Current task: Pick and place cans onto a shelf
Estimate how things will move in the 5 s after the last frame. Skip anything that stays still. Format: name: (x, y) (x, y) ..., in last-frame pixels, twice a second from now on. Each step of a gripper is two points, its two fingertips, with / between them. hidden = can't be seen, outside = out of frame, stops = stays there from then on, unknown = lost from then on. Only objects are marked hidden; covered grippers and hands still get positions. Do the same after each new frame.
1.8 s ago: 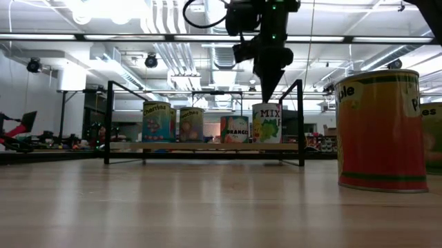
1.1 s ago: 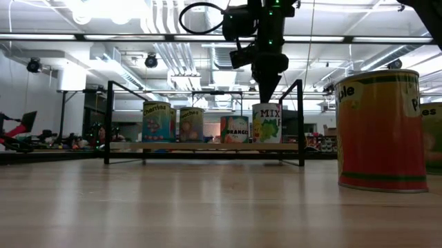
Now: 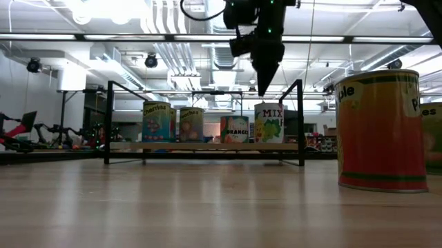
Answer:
red and yellow pineapple can: (380, 131) (380, 131) (380, 131) (380, 131) (380, 131) (380, 131) (358, 105) (334, 77) (310, 49) (236, 44) (204, 82)
robot's right gripper: (261, 95)/(261, 95) (265, 48)/(265, 48) (324, 35)/(324, 35) (370, 49)/(369, 49) (390, 44)/(353, 64) (426, 50)/(363, 78) (427, 92)/(367, 102) (393, 93)/(355, 102) (328, 16)/(307, 46) (239, 17)/(242, 35) (199, 69)/(207, 75)

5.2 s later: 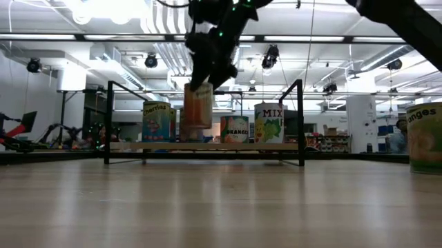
red and yellow pineapple can: (198, 106) (195, 117) (194, 121) stops
robot's right gripper: (195, 90)/(206, 94) (189, 102)/(204, 106) (187, 103)/(204, 107) (204, 83)/(208, 85) (190, 89)/(190, 89) (190, 89)/(190, 89) (190, 90)/(190, 90) (201, 73)/(201, 73) (213, 92)/(213, 92) (213, 99)/(213, 99) (213, 113)/(213, 113)

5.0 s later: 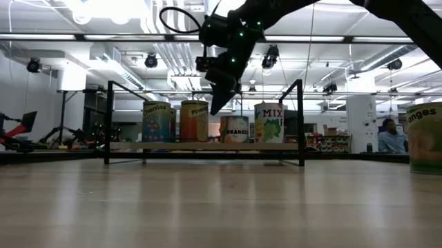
red and yellow pineapple can: (194, 121) (184, 121) stops
robot's right gripper: (213, 113)/(213, 113) (197, 104)/(197, 104) (180, 85)/(180, 85) (182, 102)/(182, 102) (184, 104)/(184, 104) (183, 67)/(183, 67) outside outside (427, 69)/(428, 69) (421, 84)/(441, 87) (426, 101)/outside

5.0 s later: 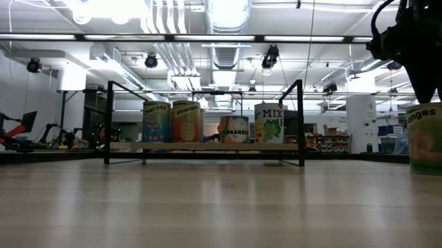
green and yellow oranges can: (436, 138) (433, 138) (439, 138) (434, 138) (363, 85) (297, 61) (247, 66) (203, 79) (191, 105) (189, 114) (191, 117)
robot's right gripper: (426, 101)/outside (413, 97)/(434, 98) (418, 112)/(440, 109) (416, 121)/(433, 120) (352, 70)/(367, 80) (294, 10)/(302, 32) (247, 11)/(255, 31) (197, 61)/(205, 71) (185, 95)/(194, 100) (185, 98)/(193, 102) (183, 101)/(193, 104)

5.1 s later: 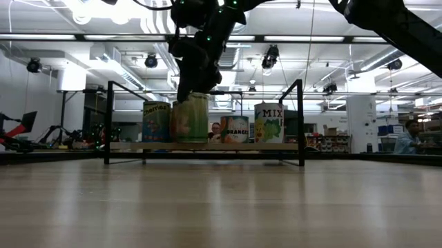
green and yellow oranges can: (192, 118) (193, 118) (193, 118) (192, 118) (184, 126) (169, 145) (162, 148) (166, 148) (163, 148) (158, 148) (152, 148)
robot's right gripper: (182, 100)/(193, 103) (186, 80)/(196, 86) (209, 81)/(210, 83) (214, 105)/(214, 105) (214, 98)/(214, 98) (223, 78)/(223, 78) (217, 96)/(217, 96) (214, 87)/(213, 87) (220, 78)/(200, 70) (250, 97)/(209, 75) (212, 133)/(175, 103)

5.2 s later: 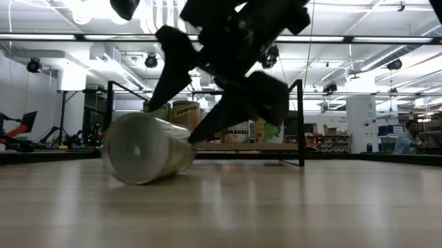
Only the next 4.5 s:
green and yellow oranges can: (149, 148) (162, 134) (172, 87) (176, 49) (196, 47) (211, 46) (212, 48) (213, 49) (207, 51) (198, 52)
robot's left gripper: outside outside outside outside outside (191, 1)/outside (195, 28)/(208, 11) (203, 42)/(220, 28) (204, 42)/(218, 30) (174, 56)/(192, 48)
robot's right gripper: (195, 140)/(159, 112) (178, 176)/(146, 155) (207, 95)/(183, 100) (170, 68)/(187, 70) (173, 73)/(194, 75) (195, 59)/(216, 57) (196, 61)/(216, 59) (195, 61)/(216, 59) (191, 63)/(215, 60) (201, 52)/(226, 49)

